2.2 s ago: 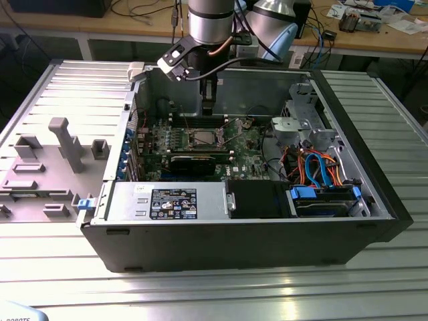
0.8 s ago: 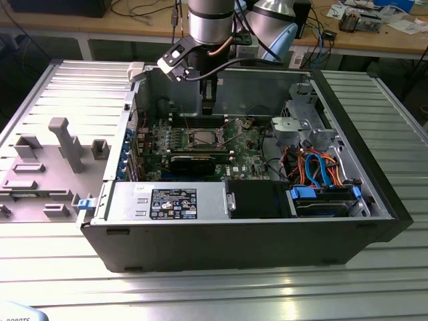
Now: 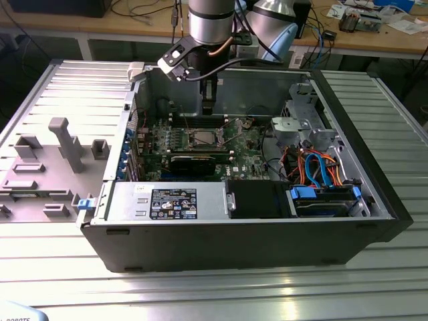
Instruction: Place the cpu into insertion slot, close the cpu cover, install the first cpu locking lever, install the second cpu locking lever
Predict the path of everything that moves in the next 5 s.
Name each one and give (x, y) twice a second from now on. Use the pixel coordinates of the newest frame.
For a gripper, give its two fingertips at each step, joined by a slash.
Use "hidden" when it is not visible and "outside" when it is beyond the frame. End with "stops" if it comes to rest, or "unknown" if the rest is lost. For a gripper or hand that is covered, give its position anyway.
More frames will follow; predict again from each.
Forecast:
gripper: (207, 114)/(207, 114) (207, 114)/(207, 114) (210, 114)/(210, 114) (212, 114)/(212, 114) (212, 115)/(212, 114) (212, 115)/(212, 114) (215, 115)/(215, 114) (220, 115)/(220, 115) (223, 115)/(223, 115) stops

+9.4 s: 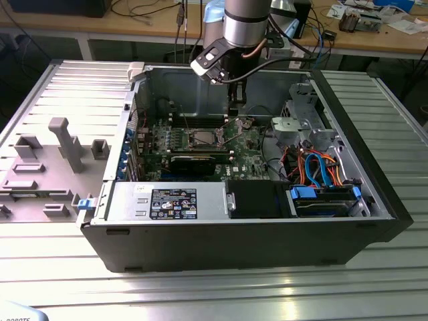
gripper: (232, 115)/(232, 115) (233, 115)/(233, 115) (238, 115)/(238, 115) (241, 116)/(241, 115) (241, 116)/(241, 115) (241, 116)/(241, 115) (243, 116)/(243, 116) (244, 117)/(244, 117) (247, 118)/(247, 118) stops

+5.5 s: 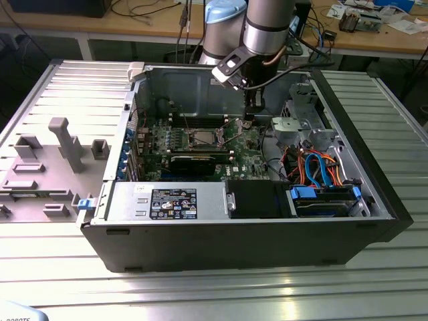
gripper: (248, 119)/(248, 119) (249, 120)/(249, 119) (250, 121)/(250, 121) (248, 125)/(248, 125) (246, 128)/(246, 127) (243, 127)/(243, 127) (240, 126)/(240, 126) (239, 126)/(239, 126) (239, 125)/(239, 125) stops

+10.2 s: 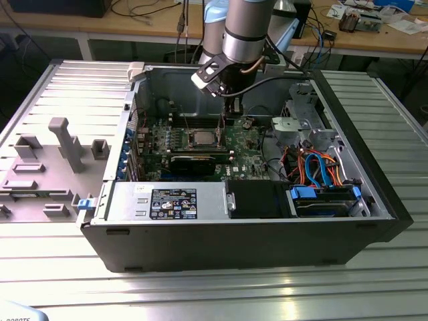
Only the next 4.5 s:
metal CPU socket cover: (221, 128) (218, 128) (210, 132) (204, 137) stops
gripper: (228, 124)/(228, 124) (227, 124)/(227, 124) (226, 124)/(226, 124) (226, 124)/(226, 124) (223, 125)/(223, 124) (218, 125)/(218, 125) (217, 126)/(217, 125) (213, 126)/(213, 126) (208, 128)/(208, 128) (207, 128)/(207, 128)

